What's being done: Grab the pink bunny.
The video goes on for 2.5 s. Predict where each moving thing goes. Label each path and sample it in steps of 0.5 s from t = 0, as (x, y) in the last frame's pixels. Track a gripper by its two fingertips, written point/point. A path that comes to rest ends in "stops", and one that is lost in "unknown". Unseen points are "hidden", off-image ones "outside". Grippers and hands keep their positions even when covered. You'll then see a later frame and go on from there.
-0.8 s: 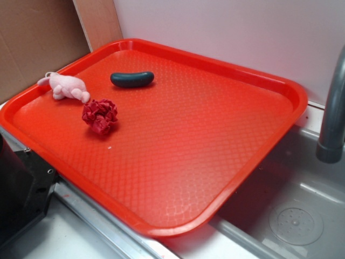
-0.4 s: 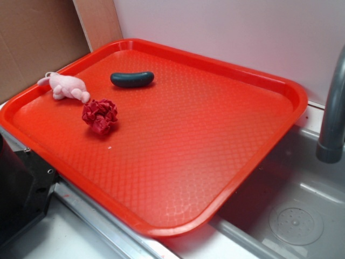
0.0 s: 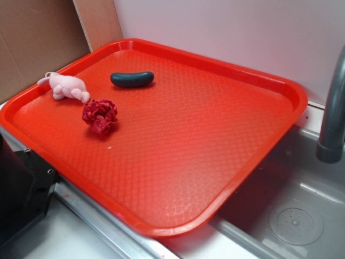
pink plush bunny: (66, 87) (66, 87) (66, 87) (66, 87) (72, 85) (71, 67)
robot's right gripper: outside (18, 10)/outside (31, 52)/(68, 32) (45, 81)/(76, 64) (59, 89)/(79, 77) (63, 70)/(83, 62)

